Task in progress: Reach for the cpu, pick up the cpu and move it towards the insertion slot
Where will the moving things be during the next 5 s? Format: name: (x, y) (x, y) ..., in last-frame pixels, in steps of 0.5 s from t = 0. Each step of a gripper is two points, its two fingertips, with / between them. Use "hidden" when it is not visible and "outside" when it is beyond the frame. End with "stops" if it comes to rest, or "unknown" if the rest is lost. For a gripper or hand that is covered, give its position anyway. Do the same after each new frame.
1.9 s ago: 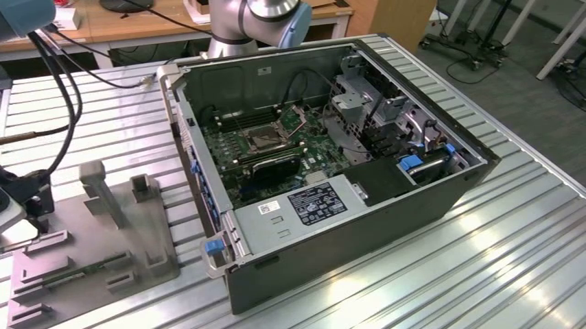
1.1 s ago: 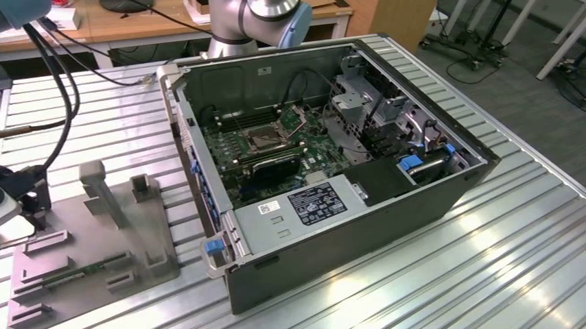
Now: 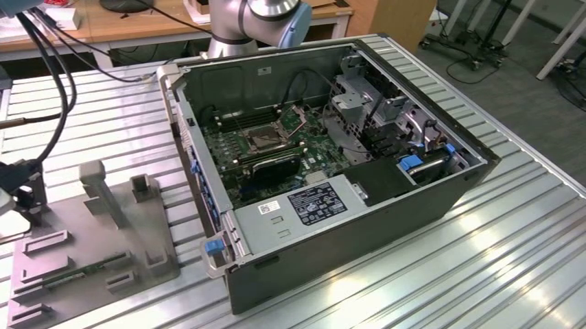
silver square CPU: (8, 223) (7, 221) (5, 219) (4, 218) (3, 217) (2, 215) (1, 214) (0, 213) (0, 211) stops
gripper: (38, 220)/outside (36, 219)/outside (35, 217)/outside (33, 216)/outside (32, 215)/outside (31, 214)/outside (31, 214)/outside (29, 212)/outside (28, 211)/outside (26, 209)/outside (24, 207)/outside

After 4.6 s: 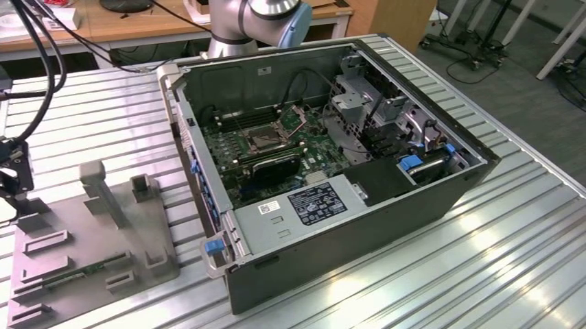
gripper: (26, 209)/outside (23, 207)/outside (22, 205)/outside (21, 204)/outside (21, 204)/outside (20, 203)/outside (19, 202)/outside (19, 202)/outside (18, 201)/outside (14, 198)/outside (11, 194)/outside

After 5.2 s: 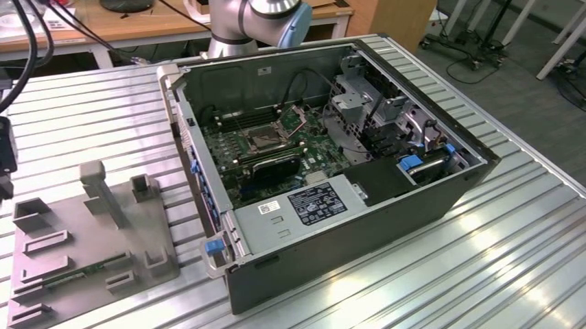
gripper: (10, 193)/outside (7, 190)/outside (4, 188)/outside (2, 185)/outside outside outside outside outside outside outside (3, 179)/outside

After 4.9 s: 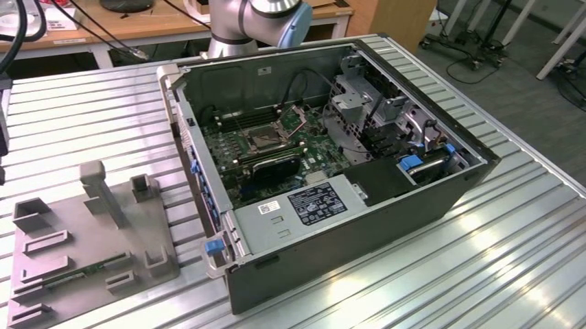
gripper: (2, 179)/outside (6, 178)/outside (6, 178)/outside (3, 174)/outside outside (1, 169)/outside (10, 167)/outside (15, 166)/outside (14, 164)/outside stops

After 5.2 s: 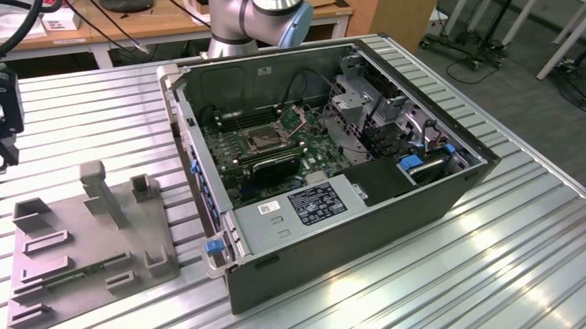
silver square CPU: (0, 162) (0, 159) (0, 157) (0, 155) (0, 153) (0, 150) (2, 148) (2, 147) (2, 147) (3, 144) (11, 143)
gripper: (15, 159)/outside (22, 158)/outside (24, 157)/outside (22, 154)/outside (18, 150)/outside (22, 148)/outside (34, 146)/outside (36, 146)/outside (35, 145)/outside (35, 143)/outside (44, 141)/outside

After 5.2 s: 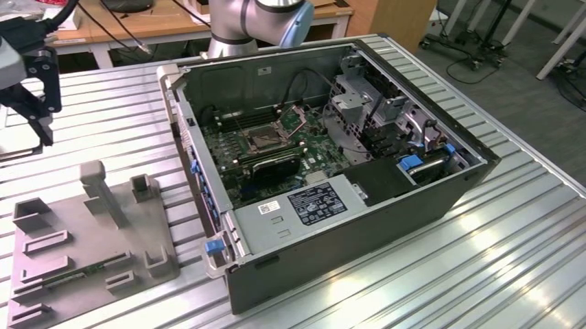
silver square CPU: (15, 143) (22, 141) (29, 139) (36, 138) (43, 136) (49, 135) (55, 134) (63, 133) (69, 131) (76, 130) (81, 129)
gripper: (48, 141)/outside (55, 139)/(6, 149) (62, 138)/(13, 148) (68, 137)/(20, 147) (74, 136)/(27, 145) (80, 134)/(33, 144) (86, 133)/(39, 143) (92, 132)/(46, 142) (97, 131)/(52, 140) (103, 130)/(58, 139) (108, 129)/(64, 138)

